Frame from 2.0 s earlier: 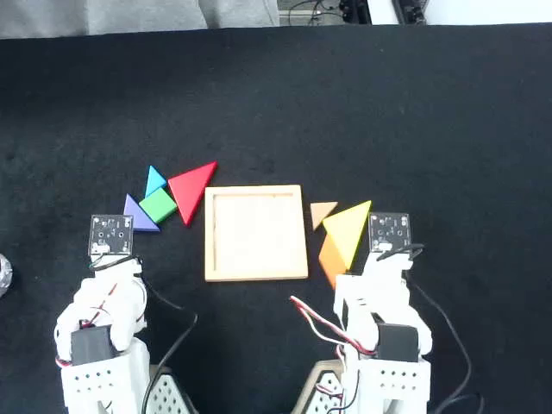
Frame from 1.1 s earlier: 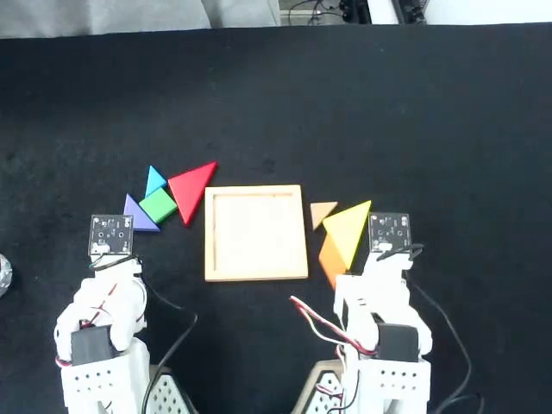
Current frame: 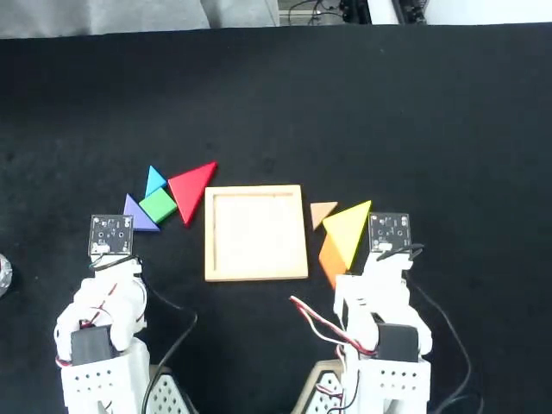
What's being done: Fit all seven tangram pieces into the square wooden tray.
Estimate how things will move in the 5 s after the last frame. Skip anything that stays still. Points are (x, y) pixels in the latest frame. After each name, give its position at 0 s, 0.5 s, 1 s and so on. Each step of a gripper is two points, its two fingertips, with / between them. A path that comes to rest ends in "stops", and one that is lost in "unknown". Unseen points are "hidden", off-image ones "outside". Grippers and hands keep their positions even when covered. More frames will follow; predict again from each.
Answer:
left gripper: (109, 241)/(119, 241) (109, 241)/(119, 241) (109, 241)/(119, 241) (111, 240)/(121, 241) (120, 236)/(131, 238) (132, 217)/(150, 220) (145, 185)/(174, 192) (163, 180)/(201, 196) (165, 173)/(208, 192) (164, 175)/(207, 197) (163, 178)/(206, 199)
right gripper: (354, 268)/(364, 267) (354, 268)/(364, 267) (354, 268)/(364, 267) (354, 268)/(364, 267) (348, 254)/(359, 253) (338, 233)/(351, 231) (326, 214)/(342, 209) (323, 209)/(339, 203) stops

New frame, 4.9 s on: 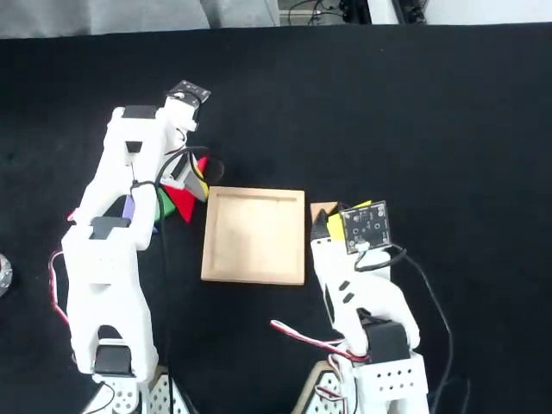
large red triangle: (185, 187) (186, 189) (186, 190) (186, 190) (186, 190) (185, 190) (188, 192) (195, 198) (221, 223) (258, 260) (262, 261)
left gripper: (164, 178)/(206, 200) (159, 182)/(206, 195) (155, 186)/(206, 191) (155, 187)/(207, 189) (156, 187)/(208, 189) (159, 187)/(205, 191) (165, 187)/(204, 197) (176, 188)/(210, 210) (211, 205)/(229, 241) (259, 235)/(260, 278) (262, 236)/(263, 278)
right gripper: (323, 209)/(339, 203) (323, 209)/(339, 203) (323, 209)/(339, 203) (323, 209)/(339, 203) (323, 209)/(339, 203) (323, 209)/(339, 203) (328, 208)/(346, 203) (343, 208)/(363, 204) (368, 205)/(388, 206) (392, 202)/(411, 207) (392, 202)/(411, 207)

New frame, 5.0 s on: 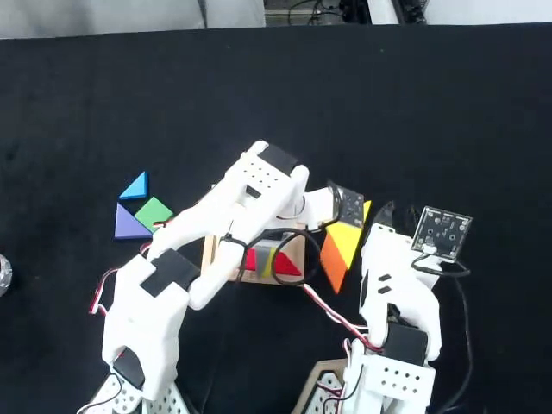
large red triangle: (262, 261) (261, 263) (259, 256) (257, 250) stops
left gripper: (262, 236)/(263, 278) (262, 235)/(267, 274) (260, 230)/(266, 272) (258, 224)/(266, 269) (260, 224)/(278, 261) (262, 224)/(293, 253) (257, 223)/(286, 245) (235, 219)/(258, 239) (226, 217)/(248, 235) (218, 218)/(240, 235) (207, 214)/(234, 231)

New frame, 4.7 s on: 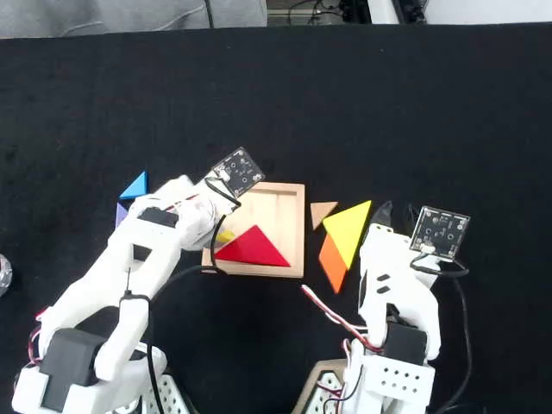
large yellow triangle: (348, 230) (348, 230) (348, 230) (348, 230) (348, 230) (348, 230) (348, 230) (348, 230) (348, 230) (352, 232) (358, 234)
left gripper: (212, 219)/(235, 236) (204, 210)/(234, 227) (196, 202)/(233, 218) (155, 207)/(203, 221) (143, 225)/(189, 242) (147, 229)/(187, 243) stops
right gripper: (390, 201)/(410, 205) (388, 201)/(408, 205) (386, 202)/(407, 205) (372, 205)/(393, 206) (359, 204)/(385, 203) (345, 201)/(380, 200) (339, 211)/(381, 212) (332, 216)/(375, 220) (329, 218)/(371, 226) (332, 220)/(371, 230) (338, 220)/(372, 232)

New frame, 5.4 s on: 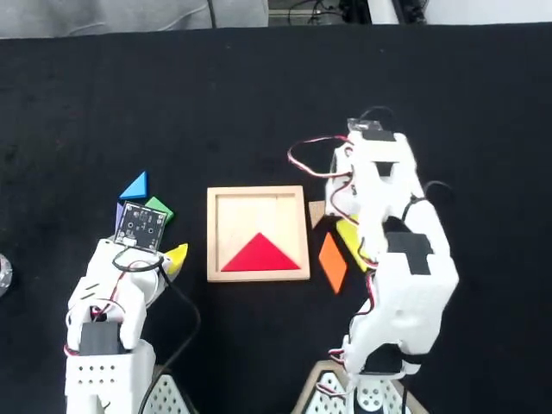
large yellow triangle: (361, 233) (363, 217) (332, 216) hidden (252, 225) (245, 224) (238, 229) (234, 232) stops
left gripper: (147, 229)/(187, 244) (147, 229)/(187, 244) (145, 229)/(186, 243) (87, 231)/(130, 230) (82, 235)/(125, 239) (85, 235)/(128, 242) stops
right gripper: (342, 219)/(375, 230) (342, 204)/(378, 218) (310, 214)/(345, 210) (282, 229)/(297, 202) (264, 239)/(256, 206) (256, 241)/(242, 208) (259, 228)/(247, 196) (285, 218)/(297, 195) (275, 213)/(290, 199) (253, 213)/(265, 206) (224, 223)/(236, 216)

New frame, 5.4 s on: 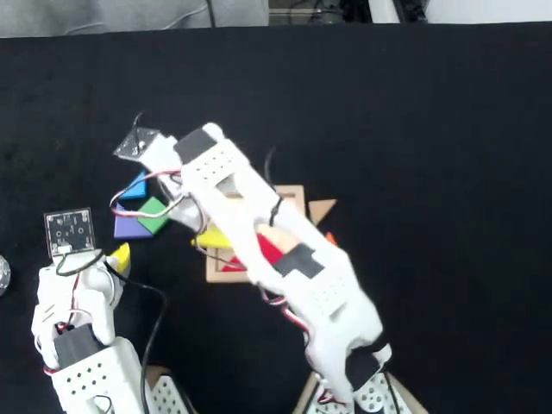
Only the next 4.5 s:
right gripper: (202, 231)/(214, 223) (219, 238)/(231, 230) (236, 244)/(248, 237) (254, 251)/(265, 243) (253, 240)/(264, 232) (252, 229)/(263, 221) (253, 224)/(264, 216) (254, 223)/(264, 215) (255, 223)/(265, 214) (247, 224)/(258, 215)

